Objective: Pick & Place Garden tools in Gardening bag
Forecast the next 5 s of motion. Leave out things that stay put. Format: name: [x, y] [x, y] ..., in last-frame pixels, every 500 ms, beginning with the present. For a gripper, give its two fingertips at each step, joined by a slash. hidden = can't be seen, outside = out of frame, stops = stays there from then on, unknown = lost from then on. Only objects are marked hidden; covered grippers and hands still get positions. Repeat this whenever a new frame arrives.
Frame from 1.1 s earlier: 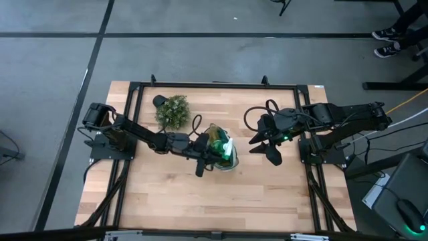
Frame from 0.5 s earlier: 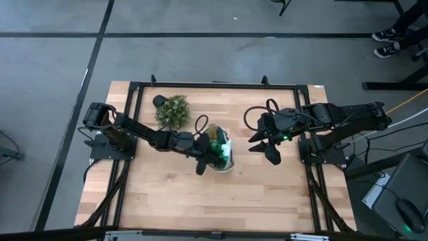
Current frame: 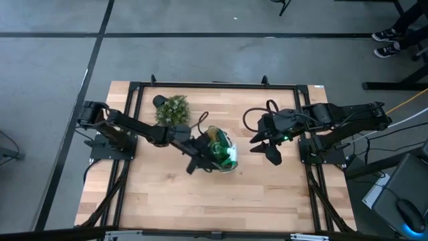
robot's left gripper: [220, 163]/[218, 168] [204, 144]/[203, 148] [183, 123]/[182, 127] [181, 123]/[180, 127] [177, 123]/[177, 128] [175, 131]/[174, 136] [170, 125]/[170, 130] [169, 138]/[168, 143] [169, 147]/[167, 152] stops
robot's right gripper: [251, 151]/[250, 143] [258, 150]/[258, 142] [270, 147]/[269, 139] [273, 149]/[273, 140] [275, 152]/[274, 143] [277, 162]/[272, 153] [275, 161]/[271, 153] [271, 163]/[267, 155] stops

